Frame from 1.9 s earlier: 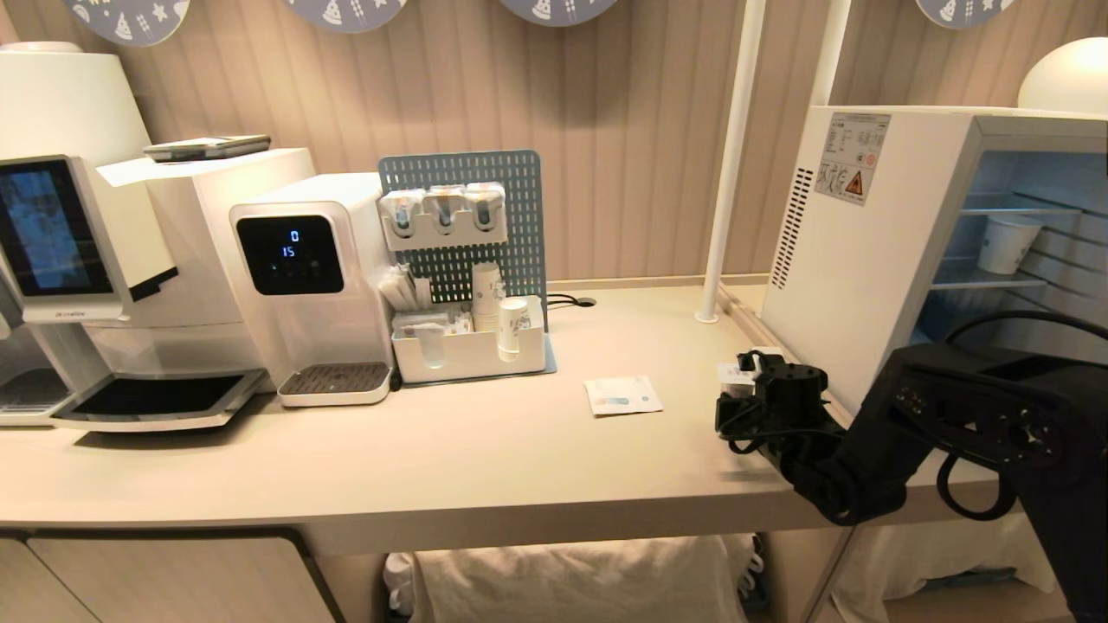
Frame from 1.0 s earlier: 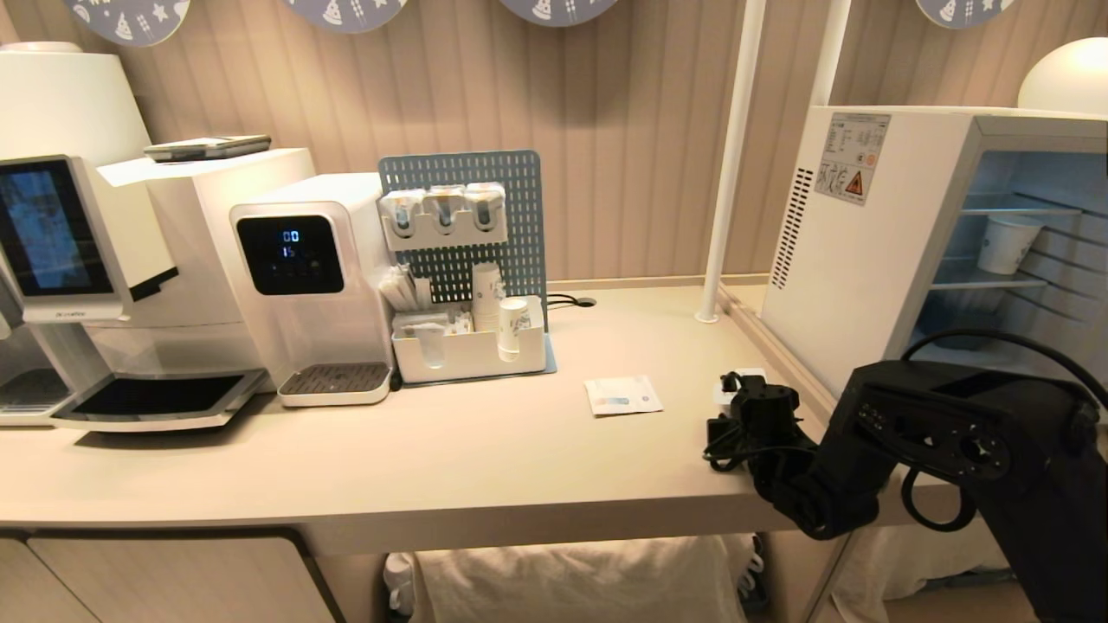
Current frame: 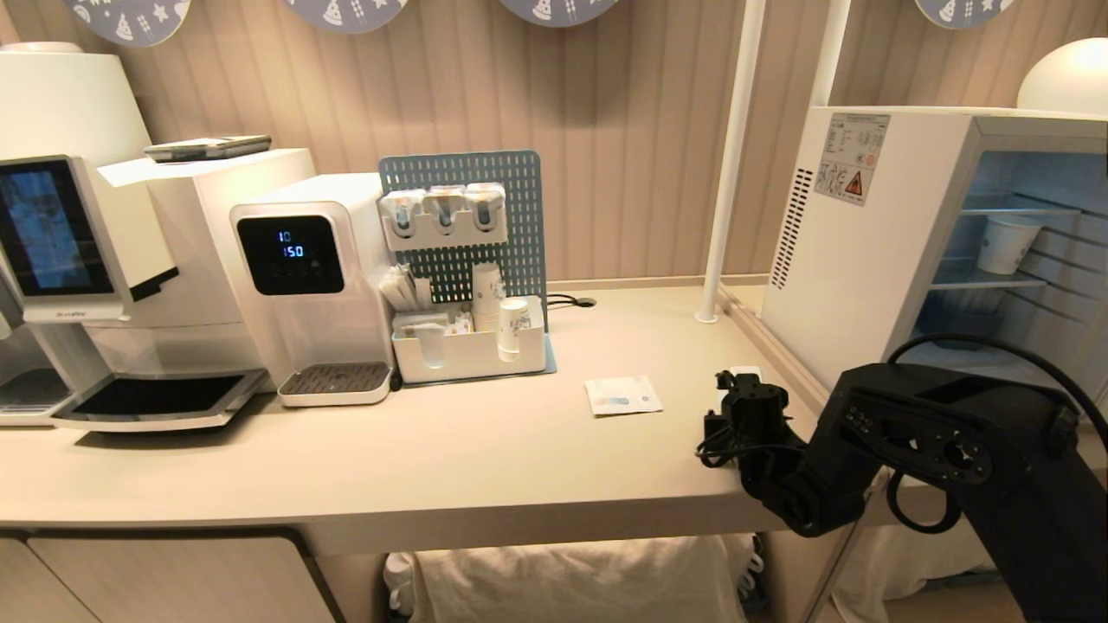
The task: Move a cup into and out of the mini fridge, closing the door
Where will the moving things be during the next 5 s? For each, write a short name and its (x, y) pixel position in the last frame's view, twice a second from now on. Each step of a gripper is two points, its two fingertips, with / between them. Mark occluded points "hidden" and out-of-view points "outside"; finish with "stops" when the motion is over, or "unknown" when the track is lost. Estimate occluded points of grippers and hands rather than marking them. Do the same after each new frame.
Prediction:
small white yogurt cup: (734, 408) (734, 408) (734, 408) (734, 408) (734, 408) (730, 401) (726, 393) (720, 386) (697, 386) (651, 394) (596, 425)
mini fridge glass door: hidden hidden hidden hidden (1091, 372) (1086, 354) (1081, 337) (1076, 319) (1069, 297) (1051, 280) (1047, 289)

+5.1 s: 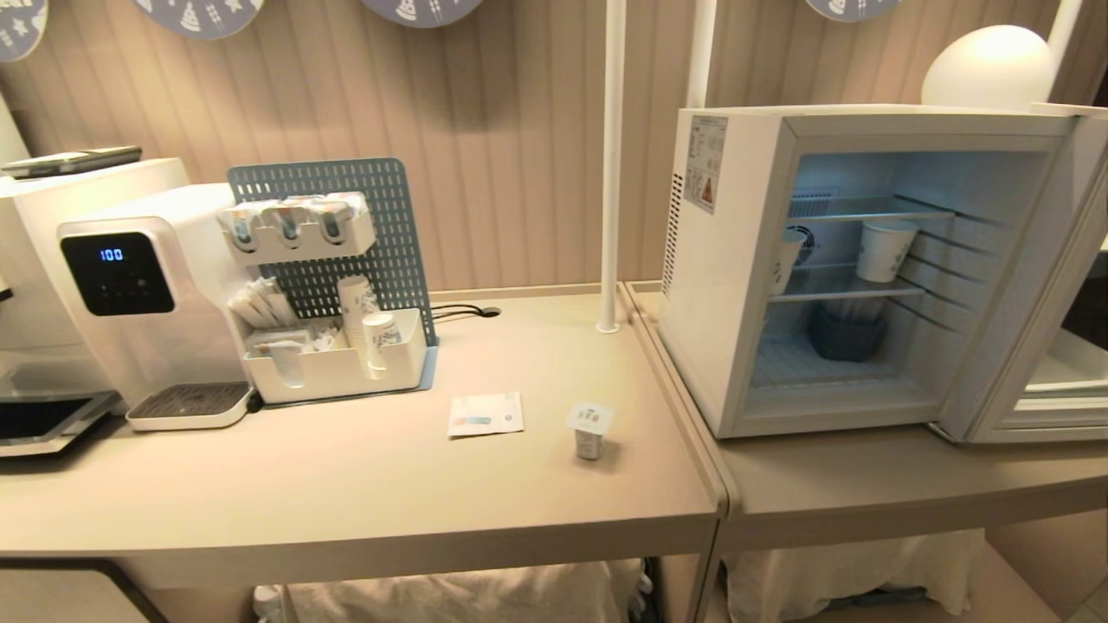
small white yogurt cup: (589, 429) (534, 433) (467, 435) (399, 437) (335, 440) (280, 441) (261, 440) (243, 440) stops
mini fridge glass door: (1047, 291) (1022, 290) (982, 287) (937, 286) (883, 286) (826, 287) (802, 287) (779, 287) stops

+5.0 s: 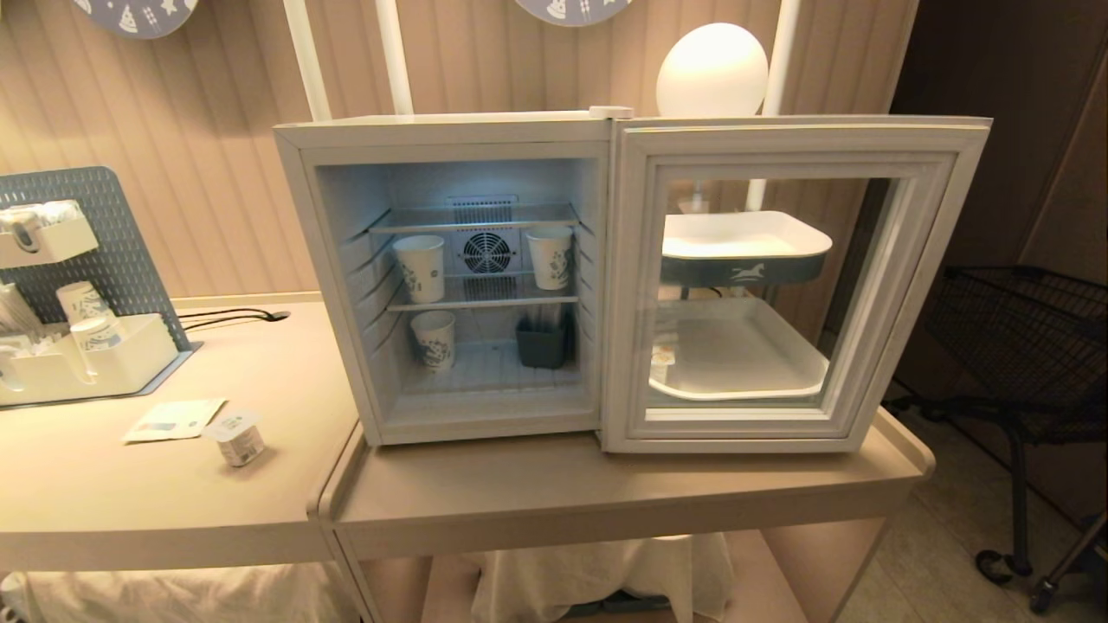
mini fridge glass door: (777, 287) (777, 287) (777, 287) (772, 286) (773, 286) (776, 286) (778, 286) (779, 286) (785, 295) (793, 319) (752, 355)
black robot gripper: outside outside (991, 295)/(1000, 304) (912, 302)/(919, 312) (928, 302)/(935, 312) (1000, 282)/(1007, 291) (961, 281)/(968, 291) (879, 297)/(886, 307) (893, 310)/(900, 320) (935, 315)/(942, 325) outside

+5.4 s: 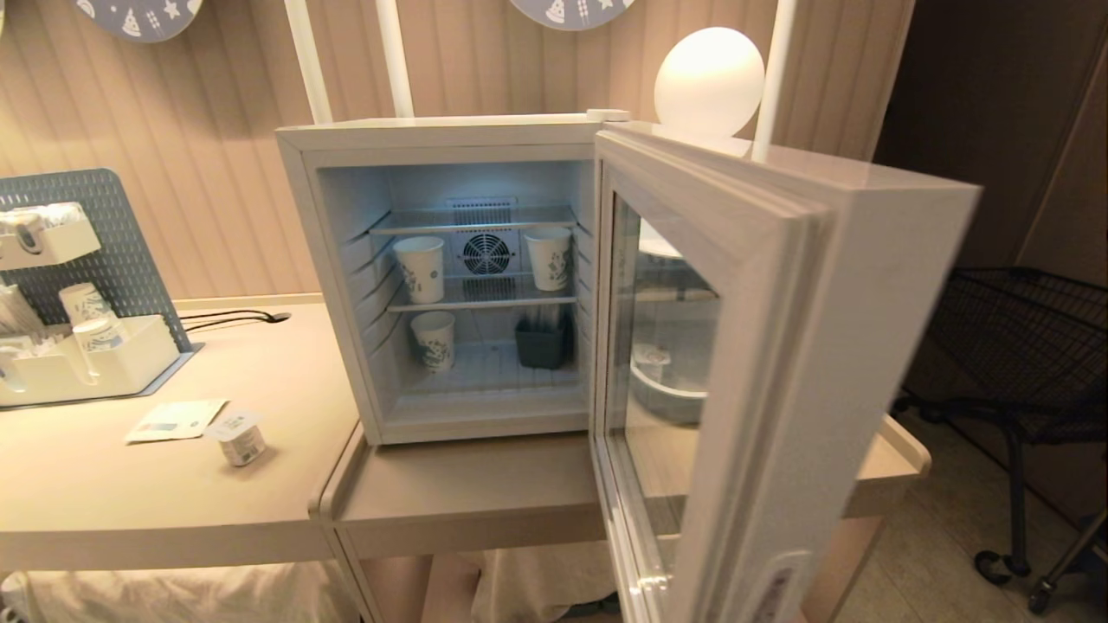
mini fridge glass door: (718, 384) (598, 370) (477, 357) (446, 342) (452, 315) (457, 300) stops
black robot gripper: outside outside (620, 279)/(623, 287) (506, 288)/(507, 329) (459, 302)/(464, 347) (479, 287)/(485, 328) (516, 255)/(522, 295) (805, 144)/(812, 167) outside outside outside

